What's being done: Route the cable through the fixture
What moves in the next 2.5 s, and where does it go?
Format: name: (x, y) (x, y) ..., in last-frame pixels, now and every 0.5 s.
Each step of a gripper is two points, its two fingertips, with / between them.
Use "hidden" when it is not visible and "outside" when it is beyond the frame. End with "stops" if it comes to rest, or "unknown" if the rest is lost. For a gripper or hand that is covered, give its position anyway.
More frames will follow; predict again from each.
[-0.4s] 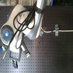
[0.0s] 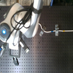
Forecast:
robot's right gripper: (21, 34)/(21, 33) (19, 33)/(19, 32) (18, 34)/(18, 33) (15, 32)/(15, 32) (15, 34)/(15, 33) (16, 33)/(16, 33)

